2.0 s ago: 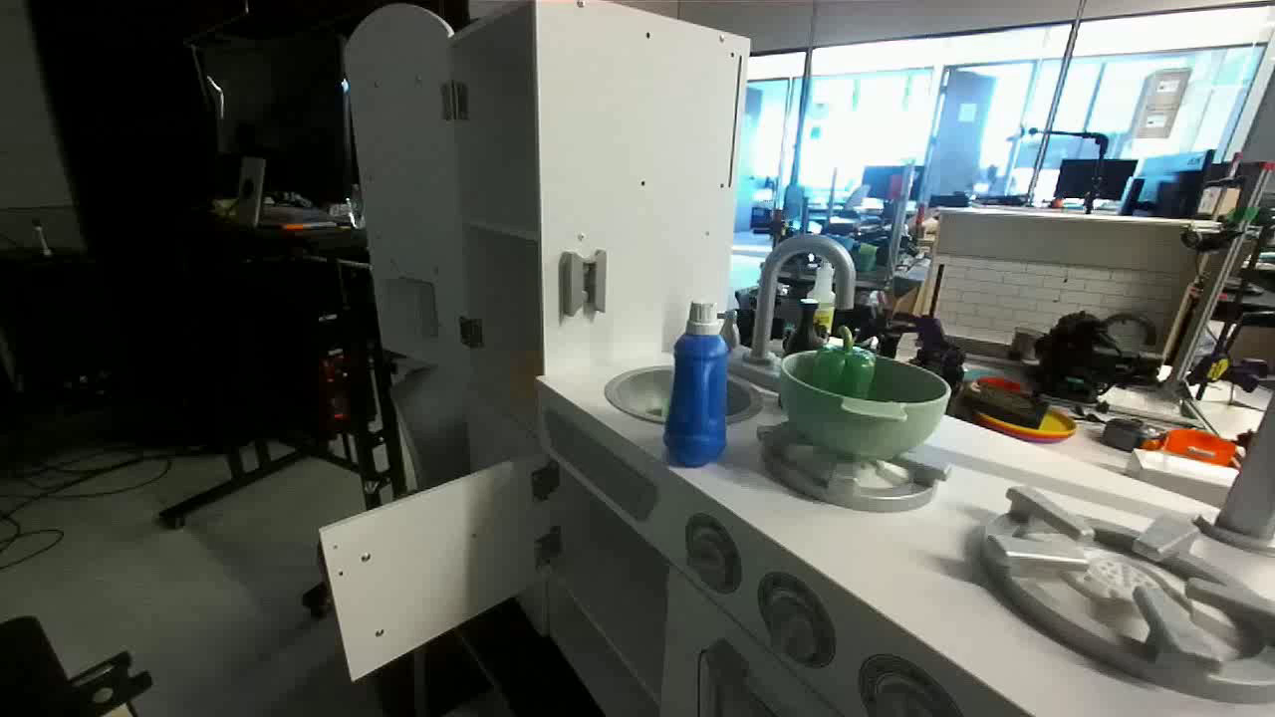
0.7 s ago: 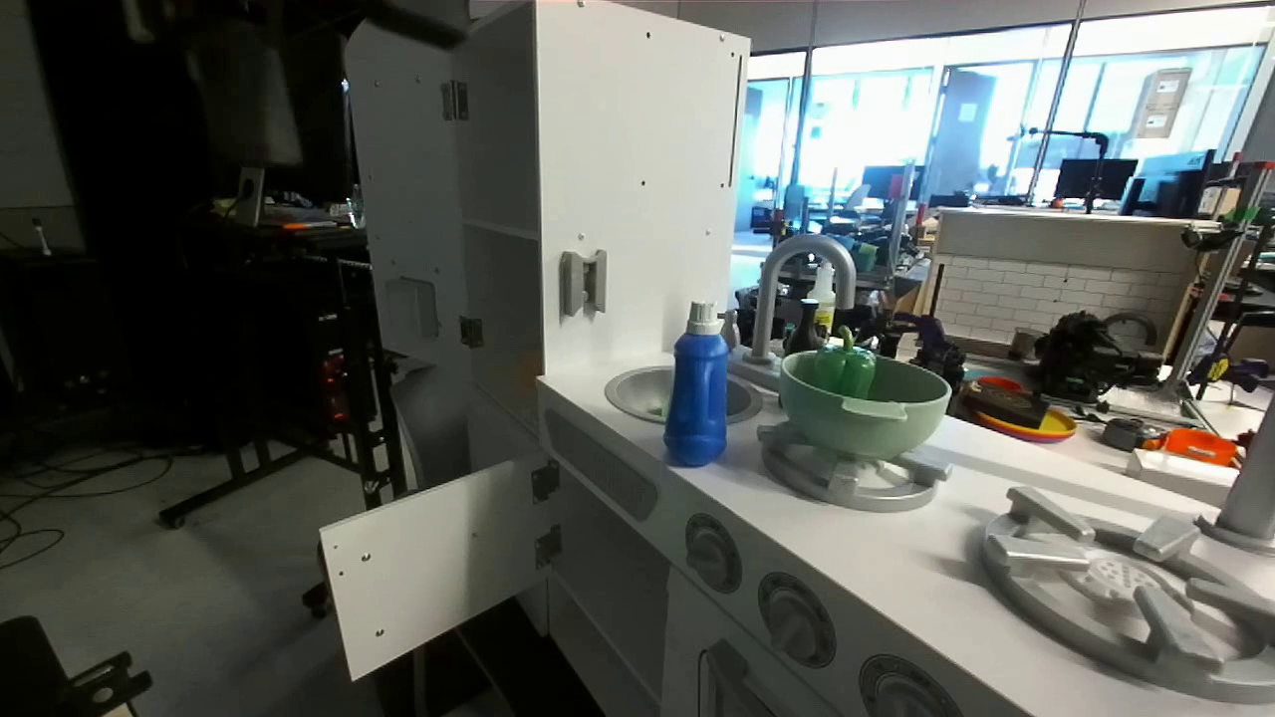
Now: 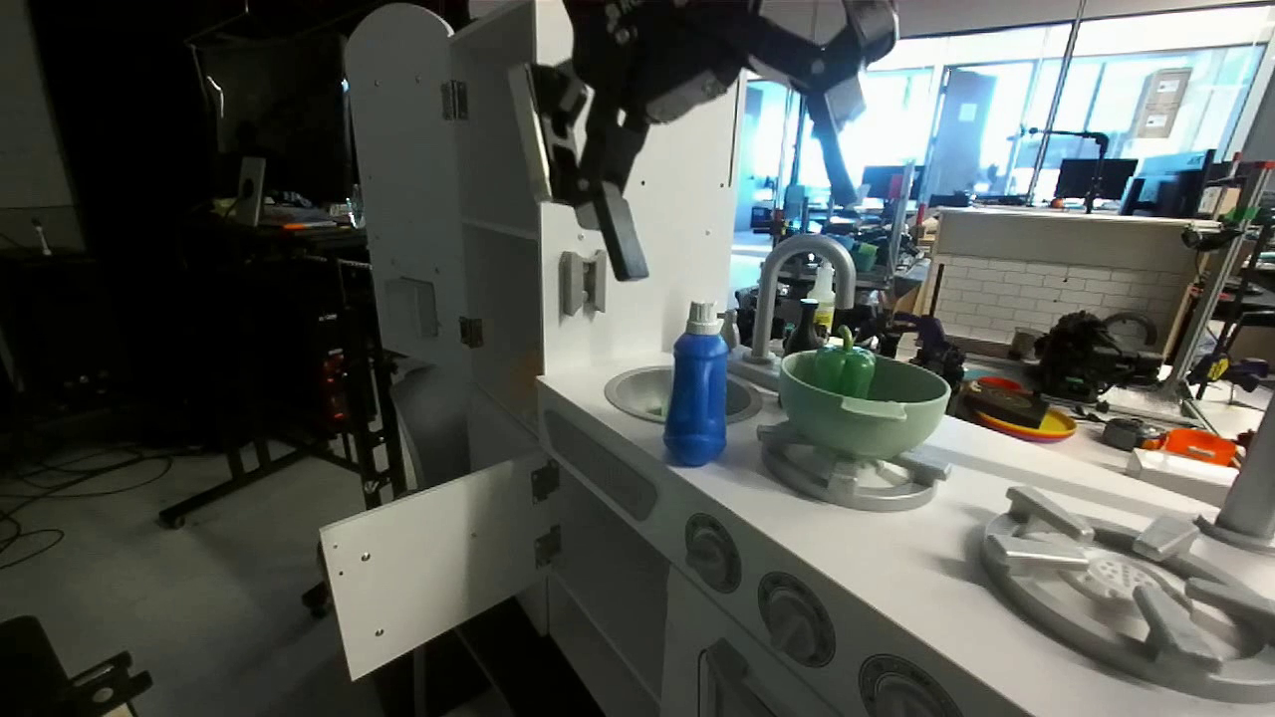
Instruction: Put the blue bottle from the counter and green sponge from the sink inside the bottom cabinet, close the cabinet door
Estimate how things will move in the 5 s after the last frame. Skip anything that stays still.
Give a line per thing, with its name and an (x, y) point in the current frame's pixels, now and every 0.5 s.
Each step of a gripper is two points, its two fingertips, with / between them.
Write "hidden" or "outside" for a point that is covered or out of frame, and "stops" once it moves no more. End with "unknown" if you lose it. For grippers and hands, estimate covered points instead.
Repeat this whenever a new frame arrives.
blue bottle with gray cap: (697, 392) (697, 392) (697, 392) (697, 392) (697, 392) (697, 392) (693, 390) (658, 367) (609, 318) (491, 326) (437, 406)
gripper: (846, 202)/(650, 277) (758, 331)/(626, 347) (744, 327)/(627, 337) (732, 341)/(623, 350) (736, 357)/(629, 365) (739, 366)/(633, 373) (729, 376)/(654, 381) (710, 377)/(659, 381) (636, 315)/(579, 321) (534, 302)/(462, 312) (468, 394)/(406, 406)

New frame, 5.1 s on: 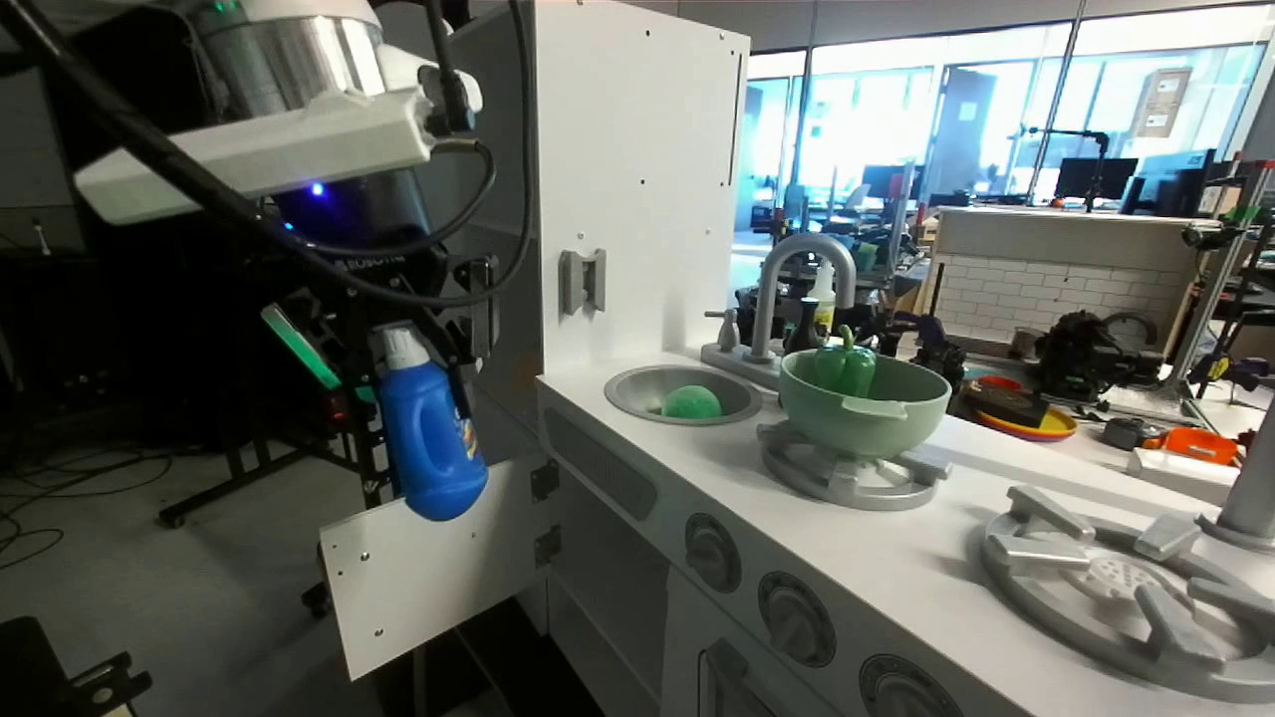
blue bottle with gray cap: (428, 430) (472, 503) (509, 565) (549, 587) (590, 609) (602, 607) (605, 596) (615, 591) (627, 587) (639, 582) (637, 631)
gripper: (469, 411)/(409, 425) (517, 472)/(462, 490) (530, 536)/(484, 554) (557, 584)/(517, 607) (618, 582)/(583, 612) (613, 575)/(582, 606) (615, 559)/(588, 591) (613, 561)/(590, 594) (628, 556)/(610, 590) (653, 546)/(633, 586) (657, 528)/(625, 594)

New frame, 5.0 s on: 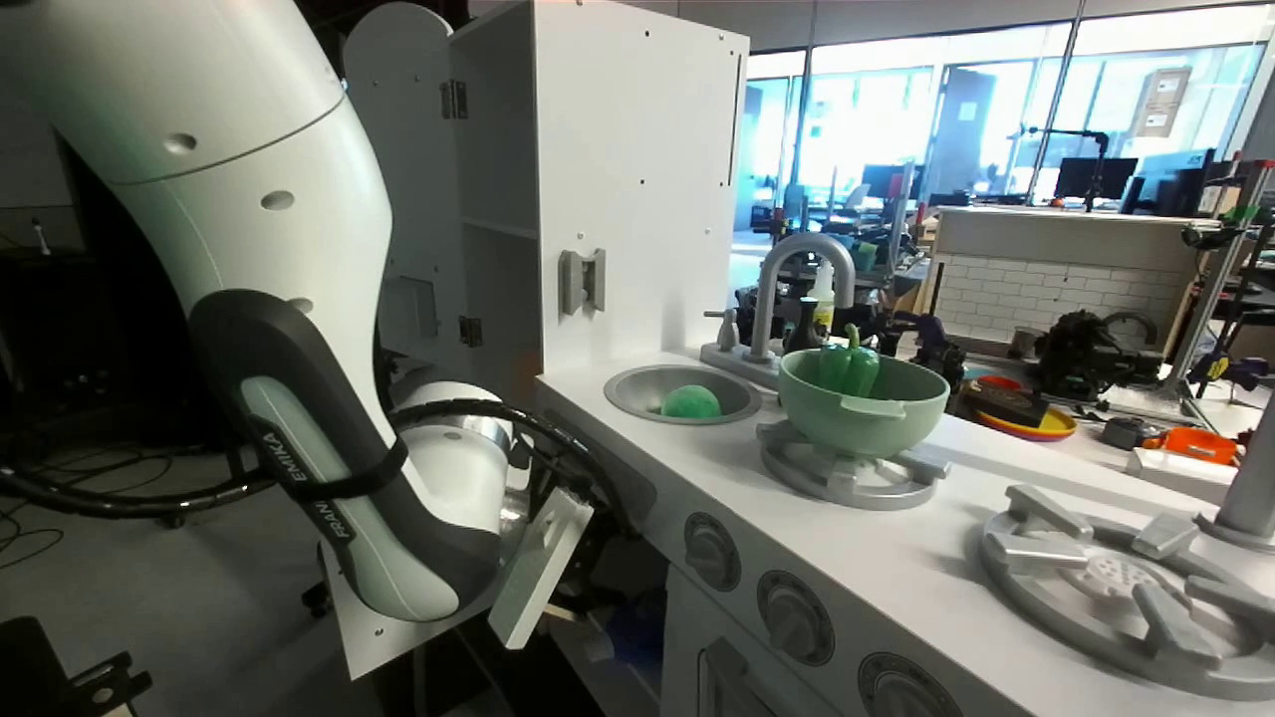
gripper: (657, 528)/(625, 594) (656, 526)/(623, 592) (629, 530)/(590, 594) (571, 515)/(530, 585) (552, 488)/(500, 568) (605, 336)/(536, 405) (688, 159)/(606, 211) (728, 217)/(644, 254) (721, 273)/(641, 298) (744, 288)/(660, 307) (753, 353)/(669, 361)

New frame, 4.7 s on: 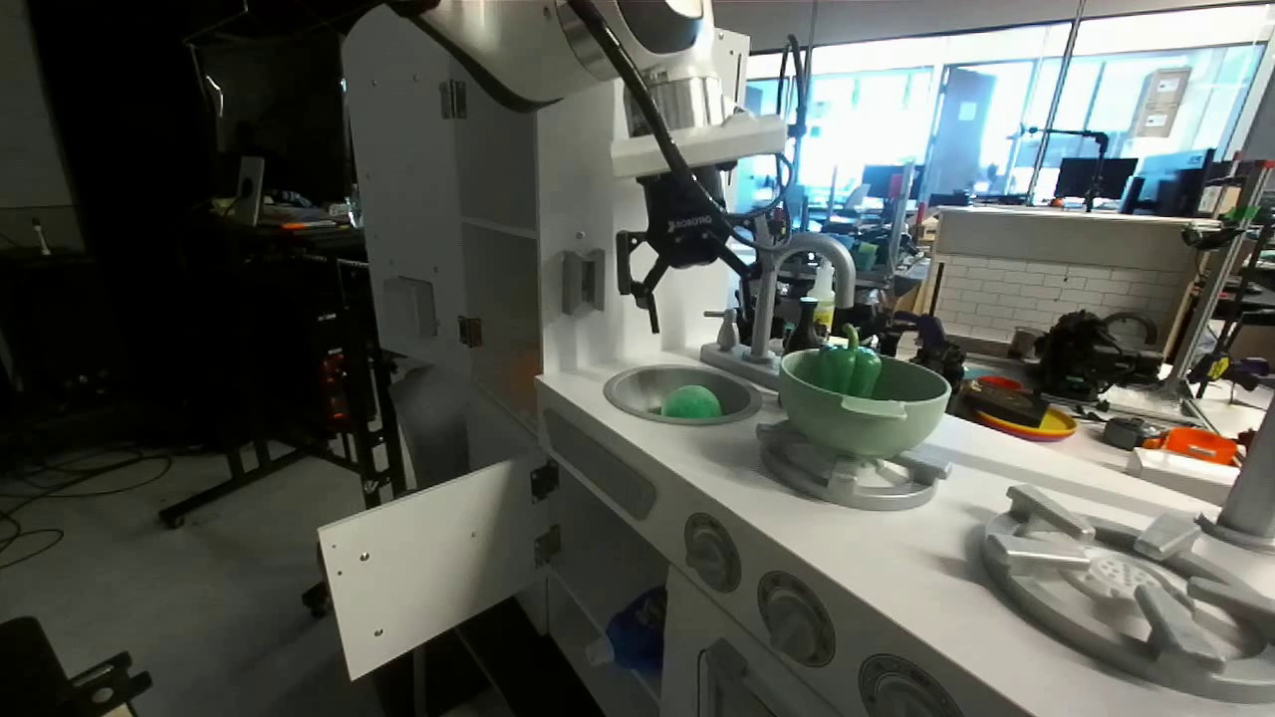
green sponge: (691, 404) (691, 404) (691, 404) (691, 404) (691, 404) (691, 404) (691, 404) (700, 378) (711, 343) (720, 320) (729, 298)
gripper: (746, 318)/(662, 332) (748, 363)/(665, 370) (727, 381)/(646, 386) (723, 401)/(643, 405) (731, 401)/(653, 407) (728, 418)/(651, 423) (714, 420)/(674, 423) (699, 393)/(678, 396) (721, 340)/(701, 344) (733, 335)/(713, 341) (747, 293)/(729, 303)

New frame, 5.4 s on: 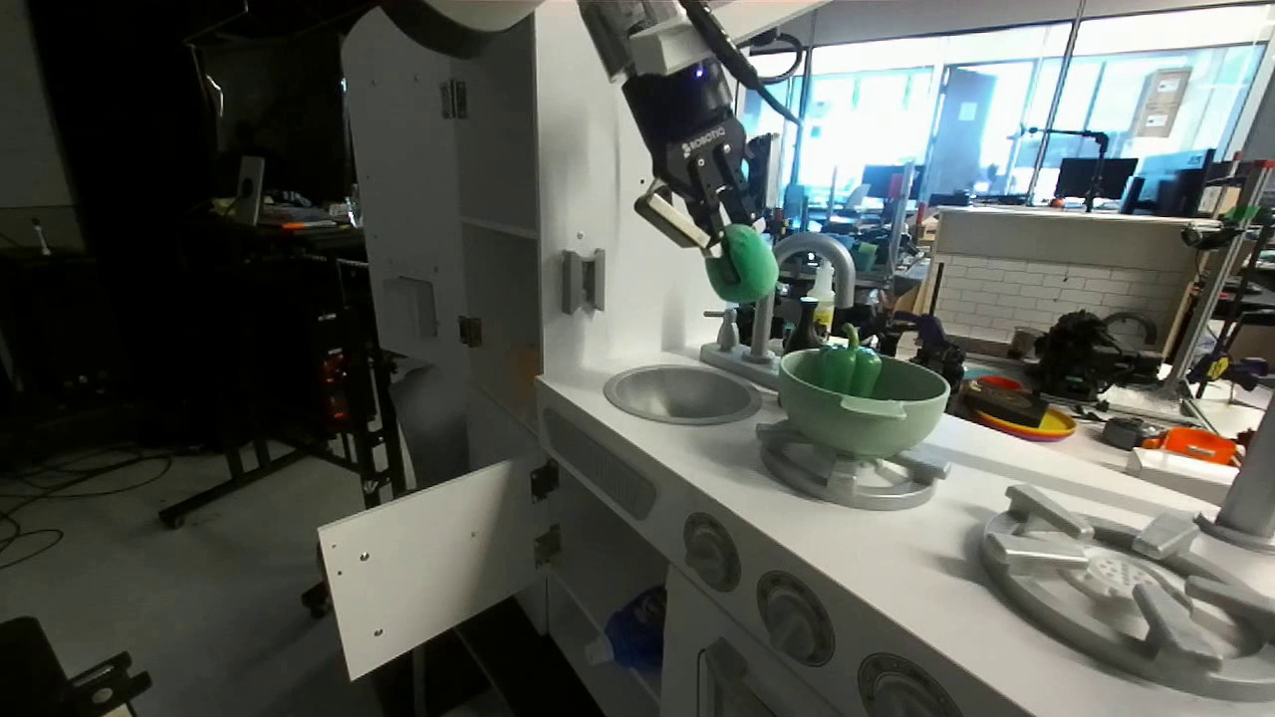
green sponge: (741, 265) (608, 322) (474, 378) (456, 455) (464, 552) (512, 601) (530, 628) (547, 605) (567, 574) (603, 552) (604, 556)
gripper: (757, 268)/(739, 280) (602, 339)/(581, 349) (496, 385)/(471, 397) (473, 455)/(449, 471) (485, 547)/(461, 567) (530, 590)/(510, 612) (548, 617)/(532, 637) (564, 600)/(552, 620) (582, 559)/(573, 577) (609, 535)/(602, 552) (617, 532)/(602, 565)

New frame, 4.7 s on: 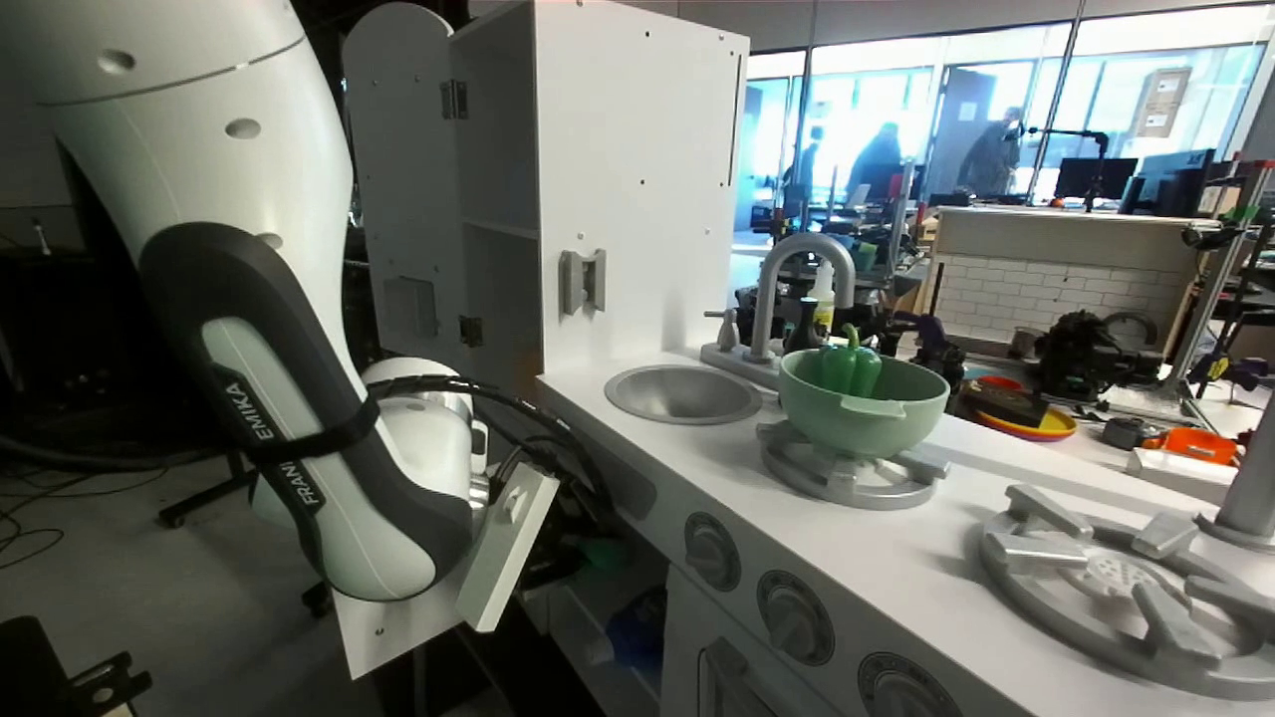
white rectangular cabinet door: (434, 562) (434, 562) (434, 562) (434, 562) (434, 562) (434, 562) (434, 562) (434, 562) (434, 562) (437, 570) (481, 591)
gripper: (613, 537)/(606, 555) (620, 526)/(597, 576) (623, 520)/(591, 587) (617, 530)/(578, 600) (563, 500)/(515, 569) (543, 439)/(486, 510) (439, 381)/(363, 446) (375, 421)/(297, 478) (401, 502)/(327, 556) (457, 514)/(389, 565) (505, 517)/(437, 572)

